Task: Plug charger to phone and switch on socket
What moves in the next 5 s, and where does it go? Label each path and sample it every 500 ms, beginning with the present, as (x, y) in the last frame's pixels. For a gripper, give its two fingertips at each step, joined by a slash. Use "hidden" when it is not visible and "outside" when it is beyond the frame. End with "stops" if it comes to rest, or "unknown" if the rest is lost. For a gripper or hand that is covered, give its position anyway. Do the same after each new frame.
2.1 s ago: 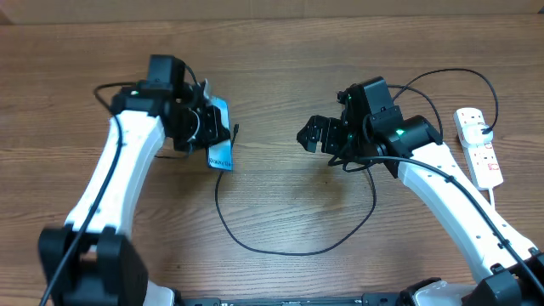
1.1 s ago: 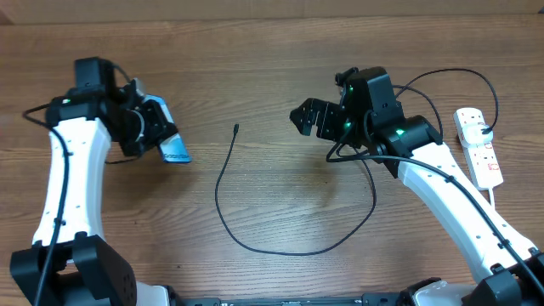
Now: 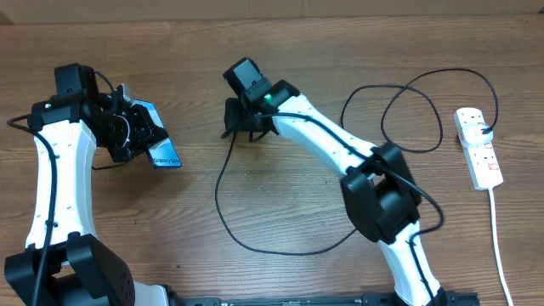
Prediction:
blue-screen smartphone: (157, 134) (157, 134) (157, 134) (156, 133) (156, 133) (156, 133) (156, 133) (156, 133) (158, 124) (165, 101) (171, 78)
black charging cable: (363, 160) (363, 160) (377, 162) (380, 162) (380, 162) (380, 162) (380, 162) (380, 162) (381, 161) (384, 161) (386, 160)
robot's left gripper: (163, 137)/(163, 137) (163, 137)/(163, 137) (163, 137)/(163, 137) (163, 136)/(163, 136) (163, 135)/(163, 135) (163, 135)/(163, 135) (162, 136)/(162, 135) (162, 136)/(162, 136) (162, 135)/(162, 135) (170, 117)/(170, 117) (188, 74)/(188, 74)
robot's right gripper: (229, 119)/(247, 120) (230, 135)/(242, 136) (310, 168)/(315, 167) (304, 156)/(324, 160) (307, 156)/(324, 162) (315, 156)/(320, 158) (312, 153)/(327, 157) (313, 153)/(319, 154) (317, 152)/(318, 152) (314, 150)/(314, 150) (288, 135)/(288, 135)

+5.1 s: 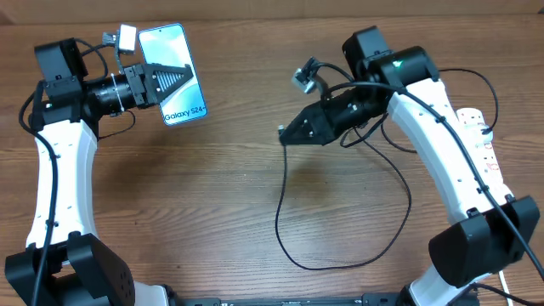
blue-screen smartphone: (173, 74) (198, 57) (218, 49) (222, 54) (222, 59) stops
black charging cable: (387, 160) (372, 159) stops
robot's left gripper: (189, 73)/(189, 73) (217, 55)/(217, 55) (236, 46)/(236, 46) (239, 55)/(239, 55) stops
robot's right gripper: (283, 140)/(283, 140) (248, 147)/(248, 147) (242, 132)/(242, 132) (242, 130)/(242, 130) (242, 129)/(242, 129) (241, 128)/(241, 128) (239, 128)/(239, 128) (239, 128)/(239, 128) (238, 125)/(238, 125) stops

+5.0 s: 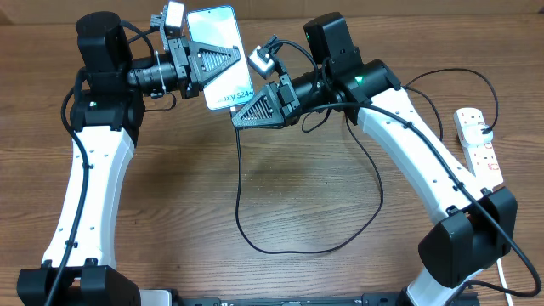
blue-screen smartphone: (220, 59) (220, 59) (219, 59) (217, 59) (212, 58) (213, 64) (224, 81) (231, 92) (233, 96) (235, 99) (236, 94)
robot's left gripper: (238, 58)/(238, 58) (238, 59)/(238, 59) (237, 60)/(237, 59) (236, 60)/(236, 59) (232, 62)/(232, 62) (245, 85)/(245, 85) (247, 85)/(247, 85) (245, 96)/(245, 96) (253, 103)/(253, 103) (250, 102)/(250, 102) (252, 94)/(252, 94)
robot's right gripper: (237, 123)/(237, 123) (236, 124)/(236, 124) (236, 124)/(236, 125) (235, 122)/(235, 122) (231, 118)/(231, 118) (228, 89)/(233, 96) (246, 95)/(247, 100) (248, 98)/(252, 101) (254, 92)/(261, 96) (260, 119)/(268, 125) (244, 119)/(247, 120)

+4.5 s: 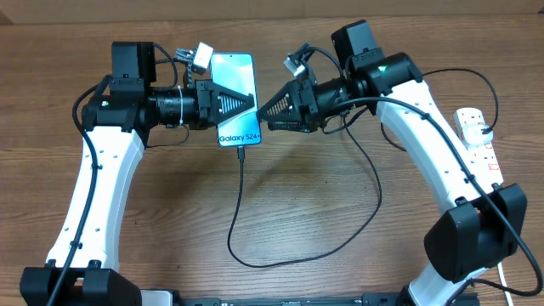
blue-screen smartphone: (235, 99) (236, 94) (237, 88) (255, 100) (284, 122) (284, 147) (280, 150) stops
robot's left gripper: (250, 102)/(250, 102) (252, 94)/(252, 94) (250, 93)/(253, 88) (225, 108)/(242, 94) (176, 132)/(205, 118) (164, 134)/(203, 116) stops
robot's right gripper: (260, 119)/(268, 125) (244, 119)/(247, 120) (245, 119)/(245, 119) (261, 125)/(261, 125) (284, 146)/(284, 146) (280, 169)/(280, 169) (278, 168)/(283, 168) (283, 162)/(291, 164) (303, 151)/(312, 153) (410, 109)/(447, 134) (501, 121)/(533, 155)

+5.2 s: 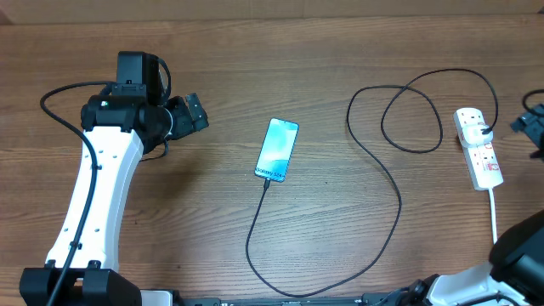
robot's right gripper: (519, 132)/outside (514, 141)/(542, 169) (493, 152)/(520, 180) (494, 148)/(523, 177) (494, 145)/(522, 174) (492, 147)/(520, 176) (491, 148)/(517, 178) (491, 146)/(517, 176) (485, 149)/(511, 179) (484, 152)/(509, 183) (499, 133)/(524, 164)

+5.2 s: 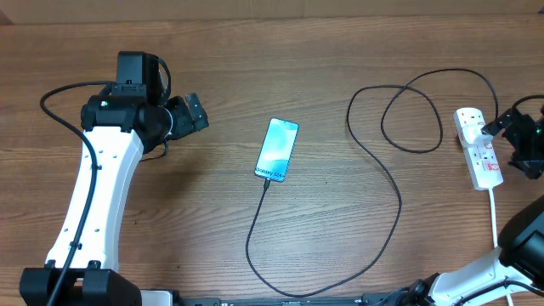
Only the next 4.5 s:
robot's left gripper: (163, 135)/(202, 117) (163, 135)/(203, 117) (163, 135)/(203, 117) (163, 135)/(202, 117) (163, 135)/(202, 118) (163, 135)/(202, 117) (163, 135)/(203, 117) (167, 53)/(206, 39) (175, 17)/(221, 9) (154, 63)/(203, 61)

